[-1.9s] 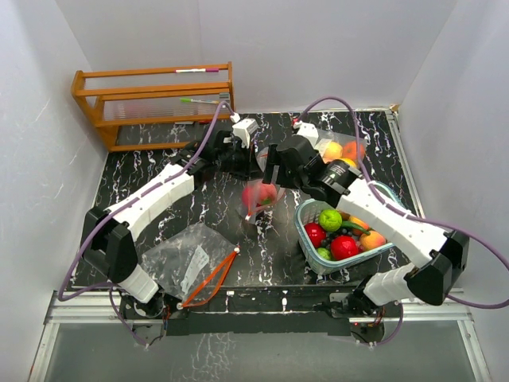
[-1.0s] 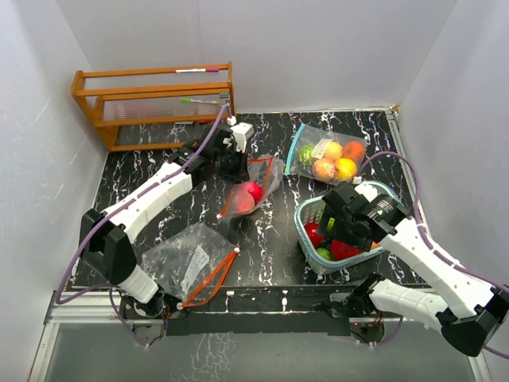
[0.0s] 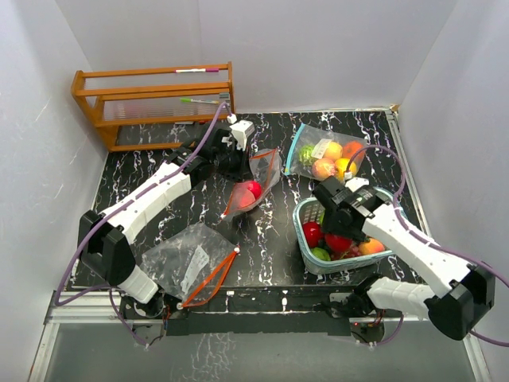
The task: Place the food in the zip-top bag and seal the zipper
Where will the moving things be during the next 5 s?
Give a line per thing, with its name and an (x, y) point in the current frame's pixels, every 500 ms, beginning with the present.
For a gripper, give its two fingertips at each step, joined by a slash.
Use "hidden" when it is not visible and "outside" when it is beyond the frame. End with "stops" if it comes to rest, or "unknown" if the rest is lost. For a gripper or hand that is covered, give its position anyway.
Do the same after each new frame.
bright red apple: (339, 240) (337, 213) (306, 191) (274, 170) (268, 173) (265, 182) (262, 190) stops
robot's right gripper: (332, 232)/(352, 237) (327, 202)/(350, 209) (277, 161)/(296, 164) (256, 154)/(274, 158) (266, 173)/(286, 176) (259, 163)/(288, 168) (309, 193)/(340, 204) (318, 222)/(349, 235) (310, 225)/(337, 238) (303, 227)/(320, 237) (323, 222)/(331, 227)

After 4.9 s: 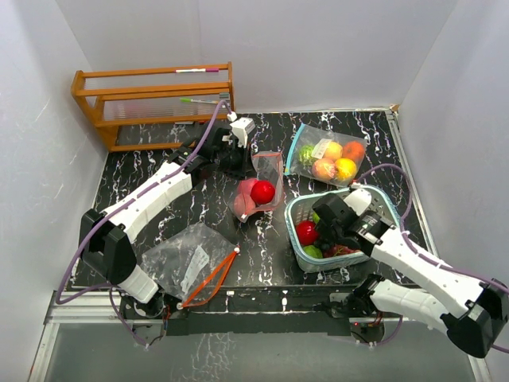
dark red apple: (307, 232) (307, 232) (307, 232) (308, 233) (309, 233) (309, 234) (308, 236) (308, 235) (308, 232) (310, 225) (313, 218)
bumpy green fruit: (323, 217) hidden hidden hidden (336, 234) (340, 238) (346, 243) (348, 246) stops
robot's right gripper: (320, 225)/(328, 230) (333, 224)/(351, 235) (314, 214)/(341, 225) (325, 216)/(343, 224) (337, 220)/(363, 236) (314, 214)/(341, 225) (300, 225)/(323, 233) (300, 231)/(324, 240) (295, 228)/(314, 234) (306, 214)/(326, 220) (310, 198)/(331, 203)

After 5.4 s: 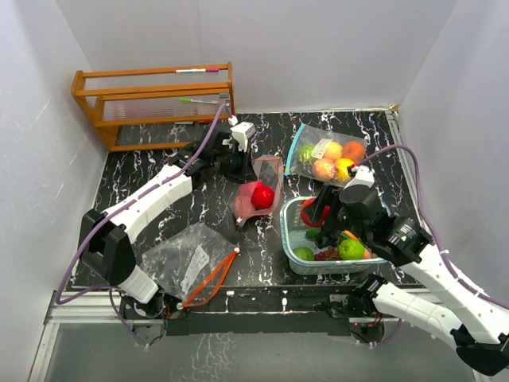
dark red apple: (315, 213) (321, 212) (321, 211) (306, 228) (300, 235) (301, 235) (304, 232) (311, 220) (291, 195) (273, 183) (272, 185)
robot's right gripper: (307, 209)/(328, 212) (323, 225)/(342, 235) (314, 207)/(335, 212) (301, 199)/(321, 201) (303, 215)/(329, 221) (292, 227)/(319, 234) (292, 227)/(311, 232) (303, 208)/(325, 214) (286, 189)/(307, 192) (251, 176)/(270, 176) (261, 179)/(282, 180)

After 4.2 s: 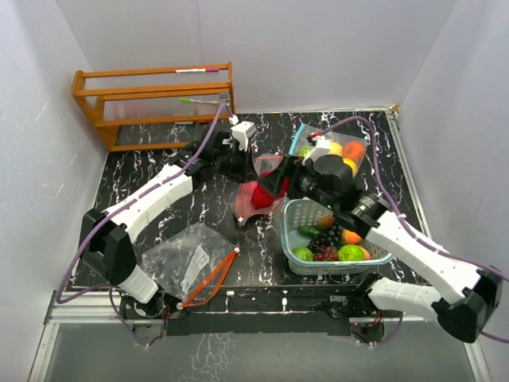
clear zip-top bag with orange zipper: (258, 190) (258, 187) (259, 184) (259, 180) (260, 175) (261, 169) (263, 173) (265, 176) (255, 181) (247, 190) (243, 192)
bright red apple: (263, 197) (264, 195) (264, 193) (265, 191) (264, 188) (264, 184) (272, 186) (279, 188) (263, 179) (255, 190) (254, 194)
dark red apple: (274, 182) (273, 184) (271, 186) (269, 187) (267, 185) (264, 182) (261, 186) (258, 191) (253, 199) (242, 206) (237, 207)
robot's left gripper: (258, 178)/(258, 178) (258, 178)/(258, 178) (257, 177)/(257, 177) (257, 176)/(257, 176) (254, 130)/(254, 130) (259, 147)/(259, 147) (257, 148)/(258, 148) (244, 168)/(245, 168) (234, 157)/(234, 157) (230, 173)/(231, 173) (234, 178)/(234, 178)
robot's right gripper: (261, 180)/(280, 180) (257, 171)/(277, 172) (260, 178)/(287, 181) (264, 164)/(292, 166) (294, 167)/(324, 171) (272, 172)/(298, 174) (274, 183)/(288, 185) (273, 155)/(275, 155) (273, 180)/(275, 180) (261, 186)/(272, 188) (296, 196)/(326, 202)

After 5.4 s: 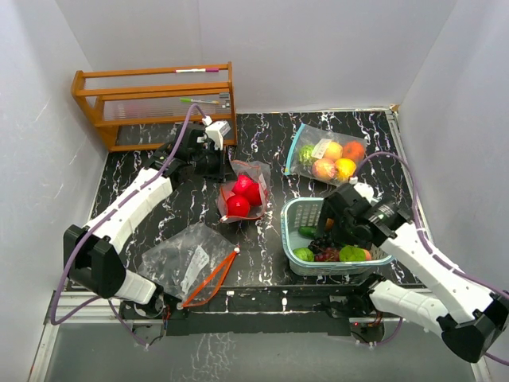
light blue plastic basket: (339, 236) (340, 239) (326, 226) (321, 220) (321, 220) (319, 220) (315, 220) (313, 220) stops
orange-pink peach: (361, 255) (362, 261) hidden (348, 235) (348, 235) hidden hidden (334, 238) (333, 237) (333, 237) hidden
bumpy green fruit: (352, 255) (350, 260) (343, 243) (336, 237) (333, 238) (324, 239) (307, 236) (297, 235) stops
robot's right gripper: (320, 233)/(352, 242) (314, 241)/(345, 247) (286, 218)/(312, 223) (294, 202)/(321, 207) (315, 226)/(346, 229) (304, 231)/(326, 234) (293, 216)/(323, 218) (312, 210)/(344, 212) (319, 231)/(347, 231) (322, 242)/(348, 241) (322, 243)/(342, 243)

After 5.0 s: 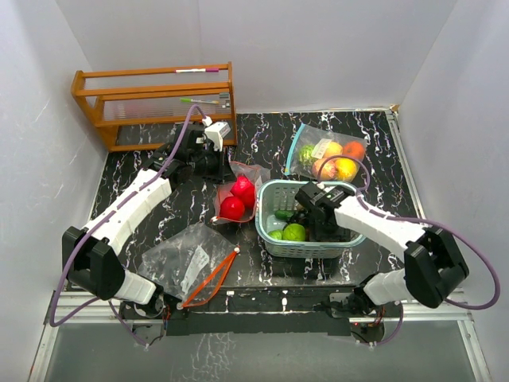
orange-pink peach: hidden (313, 210) (278, 181) (234, 186) (236, 186) (239, 187) stops
robot's right gripper: (321, 243)/(341, 243) (308, 208)/(328, 211) (273, 183)/(290, 182) (229, 188)/(246, 184) (236, 187)/(255, 183) (230, 177)/(261, 170) (296, 216)/(328, 219) (317, 205)/(346, 214) (316, 214)/(342, 220) (307, 205)/(317, 206) (317, 208)/(339, 212)

